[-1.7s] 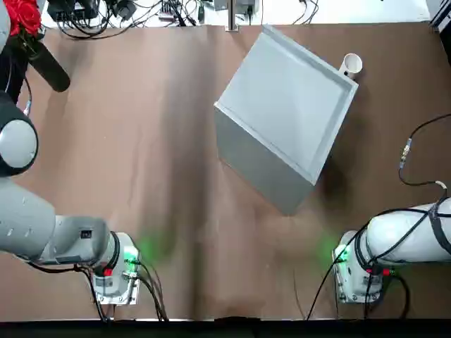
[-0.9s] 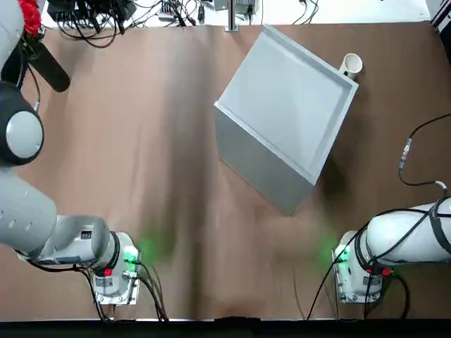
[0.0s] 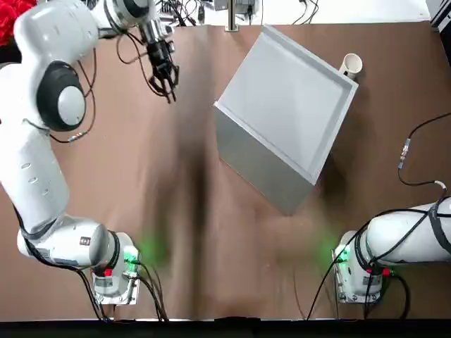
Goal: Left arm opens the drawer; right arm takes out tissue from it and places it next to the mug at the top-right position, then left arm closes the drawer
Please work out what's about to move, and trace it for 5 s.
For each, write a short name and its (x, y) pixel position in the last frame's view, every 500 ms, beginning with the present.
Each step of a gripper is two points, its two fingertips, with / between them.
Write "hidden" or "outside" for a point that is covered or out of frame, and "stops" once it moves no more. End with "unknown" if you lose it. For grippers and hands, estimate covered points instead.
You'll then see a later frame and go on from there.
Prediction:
left gripper: (169, 104)/(175, 101) (186, 105)/(192, 102) (203, 106)/(208, 103) (212, 107)/(218, 102) (217, 107)/(223, 99) (221, 106)/(228, 95) (224, 102)/(233, 88) (229, 101)/(238, 87) (232, 102)/(240, 88) (234, 101)/(240, 91) (235, 99)/(239, 93)

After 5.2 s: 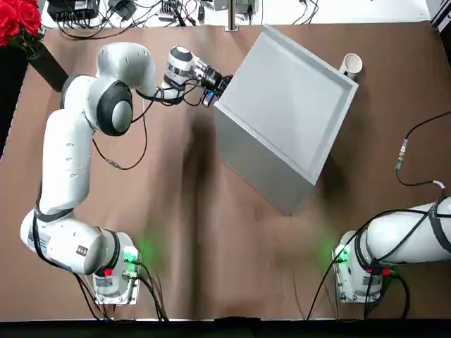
wooden drawer with gray front: (272, 111) (272, 111) (268, 108) (263, 104) (258, 101) (249, 95) (241, 89) (235, 84) stops
left gripper: (235, 98)/(238, 94) (235, 99)/(238, 95) (231, 96)/(234, 92) (225, 90)/(228, 86) (219, 85)/(222, 81) (211, 79)/(214, 75) (202, 73)/(205, 68) (196, 69)/(200, 64) (193, 74)/(200, 62) (185, 82)/(195, 66) (177, 80)/(186, 63)
right gripper: outside outside outside outside outside outside outside (300, 4)/(321, 16) (271, 9)/(294, 20) (253, 15)/(277, 25) (237, 23)/(261, 32)

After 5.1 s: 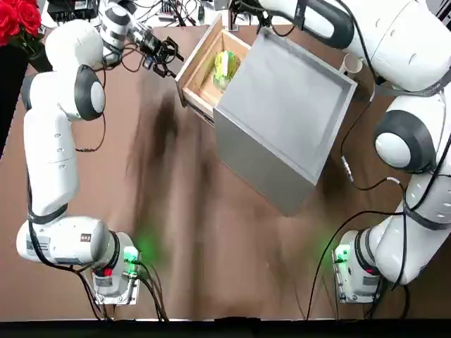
yellow-green tissue pack: (225, 70) (225, 70) (225, 70) (225, 70) (225, 70) (224, 68) (227, 54) (238, 24) (269, 7) (315, 3) (321, 31)
left gripper: (175, 77)/(184, 60) (158, 63)/(171, 43) (135, 44)/(152, 26) (107, 28)/(126, 14) (81, 22)/(103, 13) (70, 21)/(93, 13) (69, 20)/(91, 13) (74, 20)/(92, 14) (77, 20)/(90, 16) (79, 20)/(86, 17) (79, 20)/(85, 17)
right gripper: (233, 25)/(257, 35) (221, 32)/(244, 42) (215, 43)/(237, 52) (213, 55)/(234, 63) (216, 62)/(233, 69) (218, 61)/(230, 65) (224, 44)/(233, 48) (234, 15)/(245, 18) outside outside (321, 20)/(327, 23)

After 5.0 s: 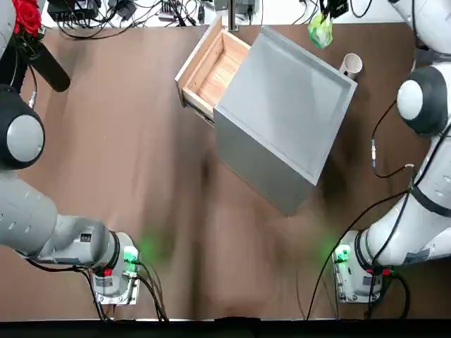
wooden drawer with gray front: (235, 84) (235, 84) (235, 84) (235, 84) (235, 84) (235, 84) (235, 84) (241, 88) (257, 100) (270, 110) (272, 111)
yellow-green tissue pack: (321, 31) (317, 52) (319, 57) (321, 62) stops
left gripper: (79, 20)/(85, 17) (79, 20)/(85, 17) (82, 20)/(87, 17) (86, 20)/(91, 18) (104, 24)/(109, 21) (138, 47)/(143, 44) (172, 64)/(176, 61) (192, 64)/(196, 61) (213, 71)/(217, 68) (228, 81)/(232, 77) (231, 83)/(235, 79)
right gripper: (321, 20)/(327, 23) (316, 44)/(322, 46) (318, 50)/(324, 52) (320, 56)/(326, 59) (321, 59)/(327, 61) (317, 57)/(331, 62) (327, 36)/(346, 41) outside outside outside outside

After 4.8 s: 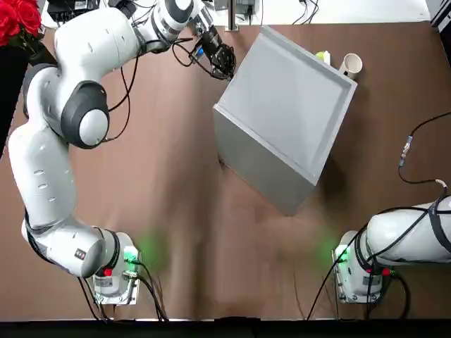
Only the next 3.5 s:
left gripper: (231, 83)/(235, 80) (231, 82)/(235, 79) (230, 82)/(234, 78) (217, 71)/(223, 66) (180, 40)/(189, 32) (136, 23)/(152, 16) (95, 18)/(116, 11) (73, 17)/(96, 10)

